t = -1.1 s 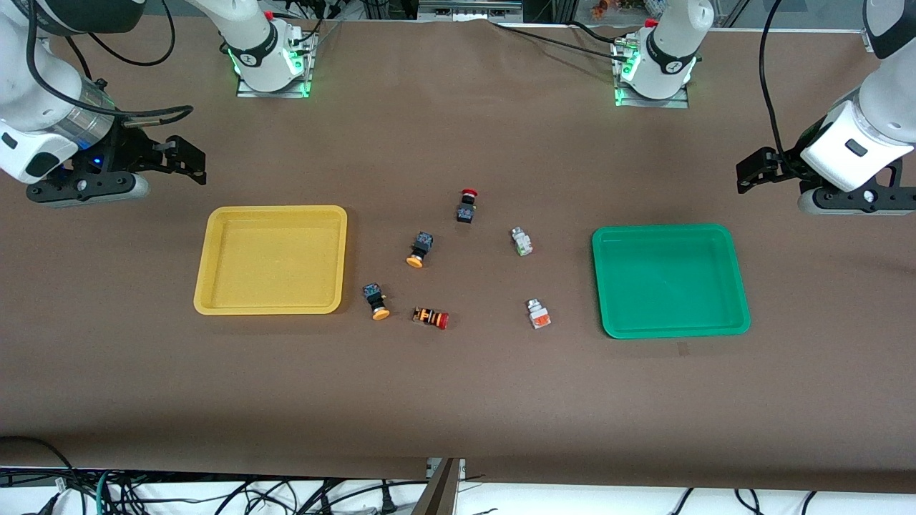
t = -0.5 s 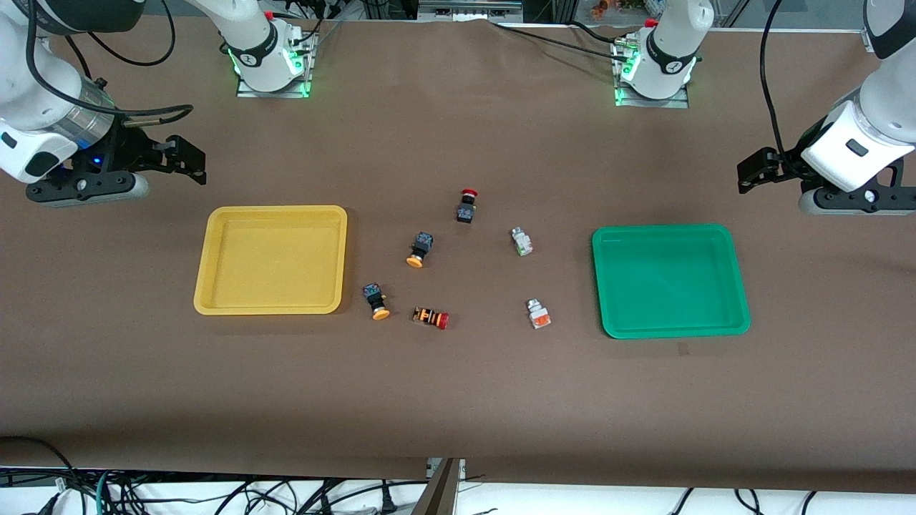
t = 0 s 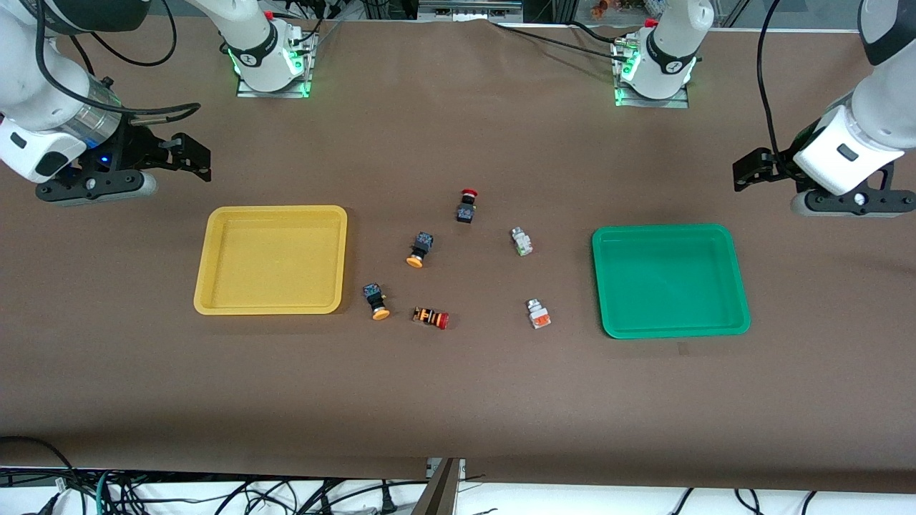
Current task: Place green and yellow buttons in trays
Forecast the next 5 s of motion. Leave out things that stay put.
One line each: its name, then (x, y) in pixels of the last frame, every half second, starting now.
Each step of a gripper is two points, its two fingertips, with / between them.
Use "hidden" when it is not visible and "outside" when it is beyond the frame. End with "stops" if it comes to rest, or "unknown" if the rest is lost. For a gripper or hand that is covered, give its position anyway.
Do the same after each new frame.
black button with yellow cap: (375, 300) (375, 300) (375, 300) (375, 300) (375, 300) (375, 300) hidden hidden hidden (272, 265) (273, 269)
robot's left gripper: (737, 186)/(795, 187) (725, 181)/(780, 182) (641, 195)/(691, 198) (541, 232)/(583, 229) (516, 236)/(553, 233) (507, 240)/(540, 240) (517, 240)/(530, 240) (556, 232)/(571, 233) (627, 245)/(641, 250) (622, 255)/(642, 269) (561, 293)/(595, 321)
robot's right gripper: (152, 185)/(206, 178) (160, 184)/(214, 176) (170, 186)/(224, 177) (235, 222)/(283, 209) (338, 295)/(377, 283) (359, 308)/(395, 297) (370, 305)/(388, 300) (321, 292)/(340, 287) (272, 277)/(290, 274) (258, 270)/(282, 266) (307, 251)/(346, 254)

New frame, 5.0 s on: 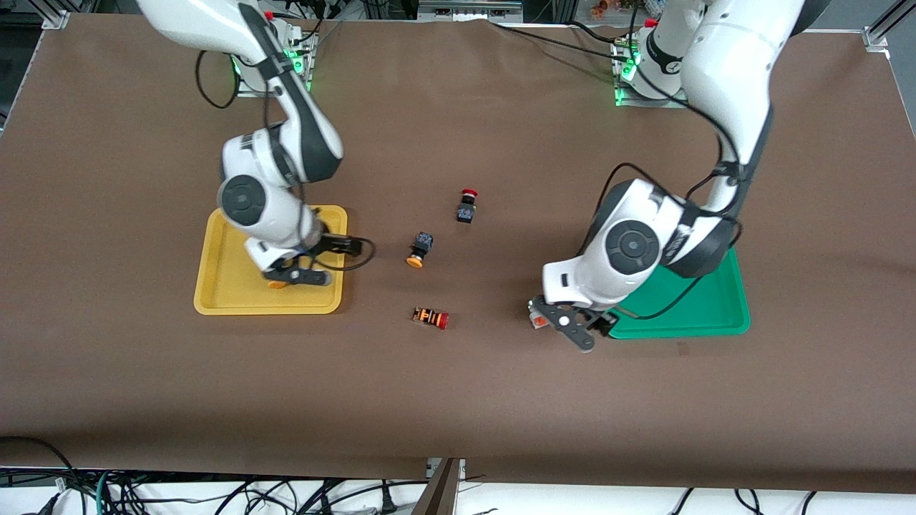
black button with yellow cap: (419, 249) (419, 249) (419, 249) (380, 251) (313, 260) stops
white and orange button: (538, 313) (538, 313) (538, 313) hidden hidden hidden hidden hidden (661, 296) stops
robot's left gripper: (554, 297)/(588, 325) (535, 317)/(567, 339) (520, 311)/(557, 322) (522, 302)/(560, 304) (518, 315)/(552, 316) (525, 313)/(542, 314) (610, 308)/(629, 313) (659, 292)/(677, 302) (682, 291)/(726, 312) (751, 242)/(811, 251) (737, 191)/(795, 192)
robot's right gripper: (317, 248)/(355, 252) (392, 234)/(425, 246) (409, 237)/(432, 246) (370, 246)/(386, 250) (306, 250)/(322, 252) (298, 249)/(332, 253) (268, 246)/(312, 246) (218, 211)/(267, 209) (162, 186)/(212, 182) stops

